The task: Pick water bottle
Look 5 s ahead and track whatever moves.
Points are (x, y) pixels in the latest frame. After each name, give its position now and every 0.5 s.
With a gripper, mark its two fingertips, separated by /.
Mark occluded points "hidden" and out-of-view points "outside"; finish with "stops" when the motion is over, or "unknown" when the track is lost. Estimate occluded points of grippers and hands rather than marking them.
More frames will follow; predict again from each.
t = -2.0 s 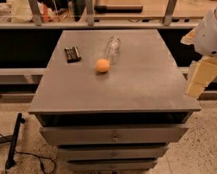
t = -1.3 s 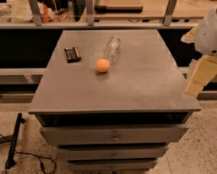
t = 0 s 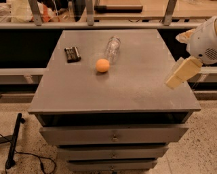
robot gripper: (169, 86)/(166, 82) (159, 76)/(156, 73) (155, 73)/(151, 71) (145, 72)/(141, 71) (133, 70)/(129, 69) (120, 67)/(117, 67) (109, 65)/(106, 64) (104, 61)/(102, 60) (99, 57)/(97, 55) (97, 52)/(96, 51) (97, 53)/(96, 51)

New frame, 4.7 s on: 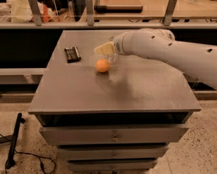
clear plastic water bottle: (112, 50) (112, 49) (112, 48) (109, 47) (104, 45) (102, 44) (100, 45) (99, 43) (100, 36) (102, 29) (107, 24)
robot gripper: (97, 52)/(95, 50) (97, 53)/(96, 52) (99, 54)/(102, 51) (102, 53)/(109, 50) (101, 52)/(109, 48) (100, 53)/(107, 47) (98, 56)/(105, 49) (99, 54)/(106, 47) (103, 48)/(108, 40) (109, 42)/(112, 33) (118, 35)/(119, 24)

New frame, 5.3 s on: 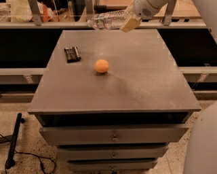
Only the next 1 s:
clear plastic water bottle: (110, 20) (118, 25) (122, 31)
robot gripper: (123, 30)/(123, 18) (131, 33)/(130, 23) (135, 38)/(133, 27)

